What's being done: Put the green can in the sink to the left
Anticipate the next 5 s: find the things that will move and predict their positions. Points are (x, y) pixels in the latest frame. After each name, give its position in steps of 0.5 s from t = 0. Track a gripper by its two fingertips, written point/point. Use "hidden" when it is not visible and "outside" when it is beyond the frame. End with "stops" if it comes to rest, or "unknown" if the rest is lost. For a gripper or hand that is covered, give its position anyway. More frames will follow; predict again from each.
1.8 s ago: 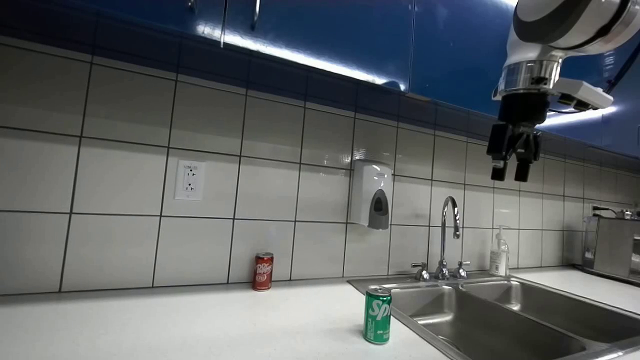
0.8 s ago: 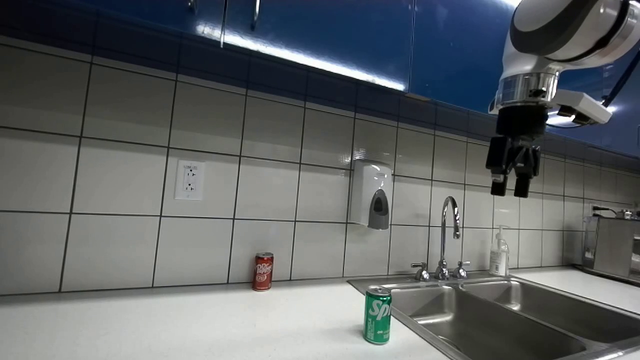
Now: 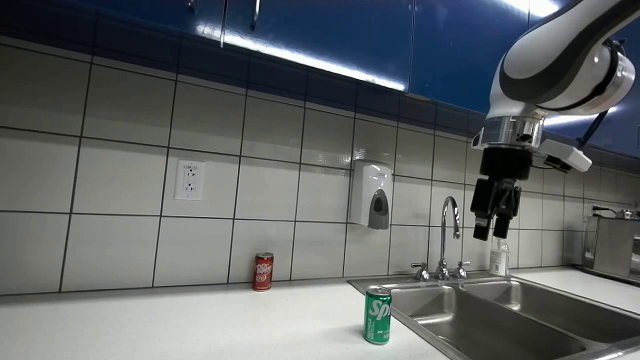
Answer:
green Sprite can: (377, 316) (377, 316) (377, 316) (377, 316) (377, 316) (377, 316) (377, 316) (374, 314) (373, 313) (372, 312) (372, 304)
gripper: (496, 237)/(482, 239) (463, 253)/(450, 258) (445, 274)/(433, 282) (436, 296)/(426, 309) (425, 306)/(413, 321) (405, 308)/(391, 322) (391, 306)/(375, 320) (380, 307)/(366, 321) stops

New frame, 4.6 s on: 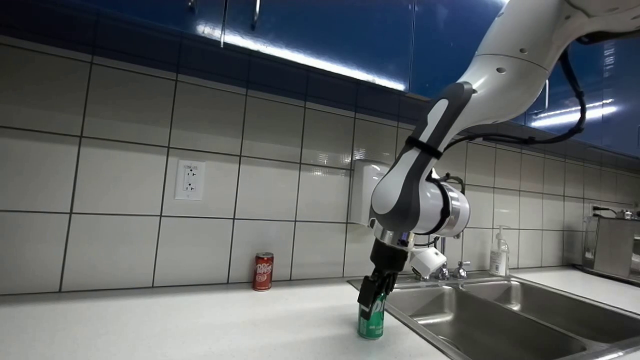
green Sprite can: (372, 312) (372, 302) (372, 291) (379, 281) (396, 271) (414, 268) (432, 269) (449, 271) (462, 278) (475, 286) (480, 298)
gripper: (375, 309)/(365, 319) (375, 305)/(364, 314) (375, 292)/(363, 299) (382, 282)/(370, 288) (400, 272)/(387, 277) (418, 268)/(405, 273) (437, 269)/(423, 274) (454, 270)/(439, 275) (472, 273)/(457, 277) (483, 282)/(467, 287) (485, 297)/(469, 302)

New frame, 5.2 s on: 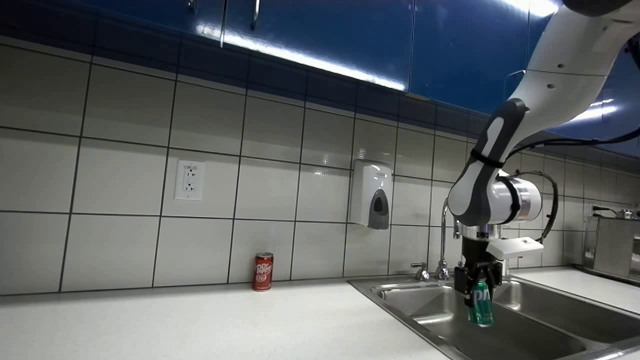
green Sprite can: (481, 303) (487, 319) (488, 330) (484, 341) (481, 345) (478, 348) stops
gripper: (486, 302)/(470, 307) (492, 317)/(476, 323) (491, 328)/(477, 334) (488, 337)/(473, 344) (481, 342)/(466, 348) (480, 347)/(465, 353) (480, 347)/(465, 352) (481, 346)/(464, 352) (483, 342)/(462, 350) (476, 328)/(456, 336) (466, 304)/(446, 310)

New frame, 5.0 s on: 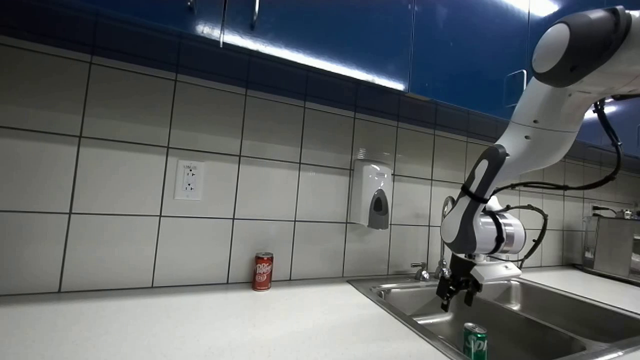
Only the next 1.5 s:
gripper: (466, 304)/(446, 310) (463, 288)/(443, 294) (469, 277)/(449, 284) (480, 273)/(460, 282)

